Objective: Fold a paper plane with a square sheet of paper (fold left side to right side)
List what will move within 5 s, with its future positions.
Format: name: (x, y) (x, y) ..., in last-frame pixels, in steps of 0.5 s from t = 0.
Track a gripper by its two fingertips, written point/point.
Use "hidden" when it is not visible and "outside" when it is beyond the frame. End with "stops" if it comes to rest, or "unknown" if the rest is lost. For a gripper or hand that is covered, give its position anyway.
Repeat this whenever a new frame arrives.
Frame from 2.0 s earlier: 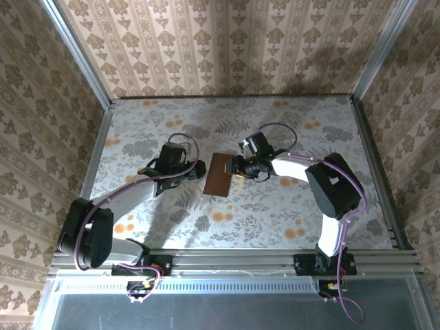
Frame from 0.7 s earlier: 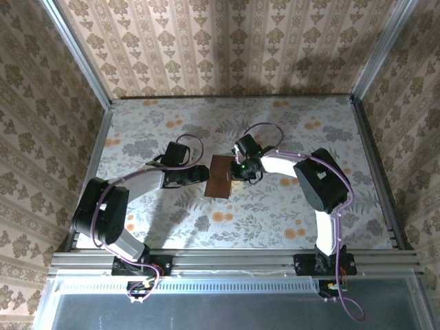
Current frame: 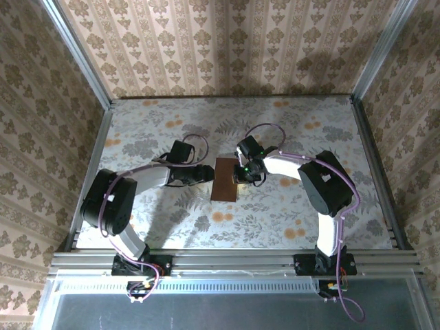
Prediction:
robot's left gripper: (204, 179)/(214, 177) (208, 183)/(216, 181) (211, 183)/(216, 182) (212, 183)/(216, 182) (213, 182)/(219, 181) (217, 181)/(220, 179) (217, 182)/(218, 182) (217, 183)/(217, 183) stops
robot's right gripper: (237, 180)/(239, 180) (237, 180)/(239, 180) (237, 180)/(239, 180) (237, 180)/(239, 180) (237, 180)/(239, 180) (237, 180)/(239, 180) (236, 180)/(241, 179) (233, 195)/(245, 187) (221, 212)/(233, 194) (218, 202)/(226, 190) (222, 196)/(222, 195)

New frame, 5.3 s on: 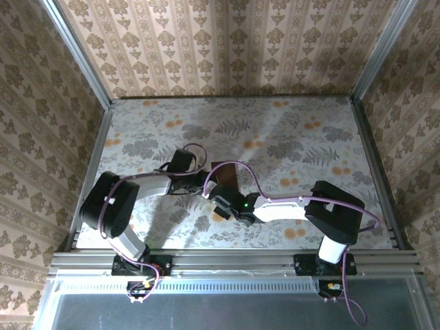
robot's left gripper: (213, 187)/(218, 184) (196, 172)/(201, 169) (219, 168)/(221, 168) (222, 176)/(222, 176) stops
robot's right gripper: (222, 197)/(222, 196) (223, 197)/(224, 197) (223, 198)/(223, 198) (221, 199)/(222, 199) (224, 196)/(224, 195) (231, 195)/(231, 195) (232, 193)/(232, 193) stops

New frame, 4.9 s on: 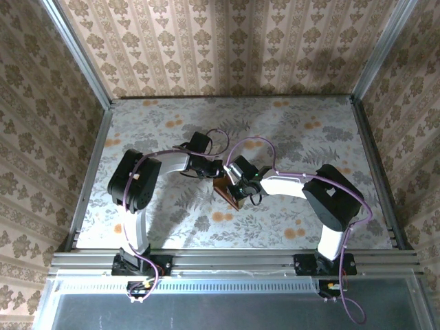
robot's left gripper: (223, 176)/(223, 176) (214, 167)/(216, 167) (215, 185)/(217, 184) (223, 187)/(224, 187) stops
robot's right gripper: (233, 192)/(234, 192) (233, 191)/(234, 191) (233, 191)/(234, 191) (233, 191)/(234, 191) (233, 191)/(234, 191) (235, 190)/(236, 190) (239, 186)/(245, 184) (233, 190)/(235, 189) (234, 202)/(236, 202) stops

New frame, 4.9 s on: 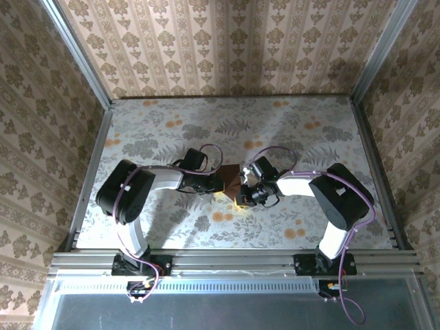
robot's left gripper: (223, 189)/(224, 189) (228, 187)/(228, 187) (231, 192)/(231, 192) (231, 193)/(231, 193) (227, 189)/(227, 189) (213, 183)/(213, 183) (224, 190)/(224, 190) (227, 188)/(227, 188) stops
robot's right gripper: (237, 204)/(237, 204) (237, 204)/(237, 204) (237, 204)/(237, 204) (237, 203)/(238, 203) (237, 203)/(238, 204) (237, 203)/(238, 203) (237, 203)/(237, 203) (237, 203)/(237, 203) (235, 199)/(235, 199) (230, 194)/(230, 194) (232, 199)/(233, 199)

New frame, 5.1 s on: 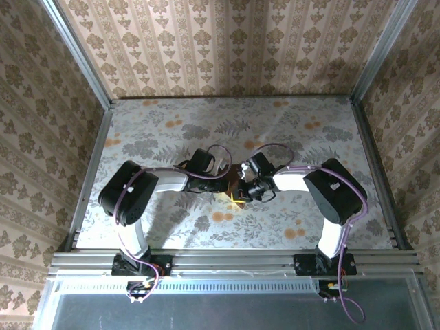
robot's left gripper: (227, 188)/(227, 188) (227, 187)/(227, 188) (227, 188)/(227, 188) (227, 188)/(227, 188) (227, 187)/(227, 187) (227, 187)/(227, 187) (227, 187)/(227, 187) (223, 184)/(227, 184) (206, 174)/(215, 173) (201, 174)/(210, 173) (202, 171)/(211, 168)
robot's right gripper: (233, 200)/(233, 200) (236, 204)/(236, 204) (237, 204)/(238, 204) (238, 207)/(239, 207) (241, 210)/(242, 210) (233, 197)/(234, 197) (240, 207)/(240, 207) (241, 191)/(246, 192) (236, 183)/(244, 183) (236, 184)/(238, 184) (238, 179)/(239, 179)

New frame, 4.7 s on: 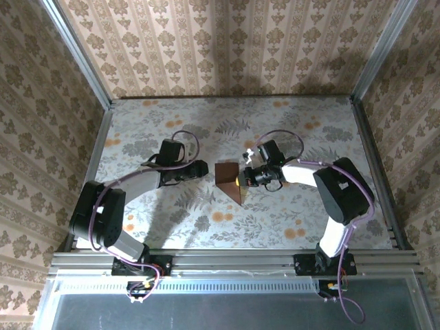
robot's left gripper: (199, 172)/(208, 170) (206, 171)/(215, 167) (219, 167)/(222, 165) (224, 169)/(224, 169) (224, 167)/(224, 167) (223, 168)/(224, 168) (223, 167)/(223, 167) (223, 167)/(223, 167) (209, 163)/(212, 161) (196, 164)/(201, 160) (208, 176)/(214, 173)
robot's right gripper: (237, 182)/(238, 182) (240, 178)/(240, 178) (241, 177)/(241, 177) (245, 175)/(253, 174) (228, 199)/(243, 190) (230, 198)/(242, 191) (233, 197)/(241, 193) (235, 196)/(238, 194) (237, 196)/(237, 196) (232, 197)/(232, 197) (230, 198)/(231, 198)

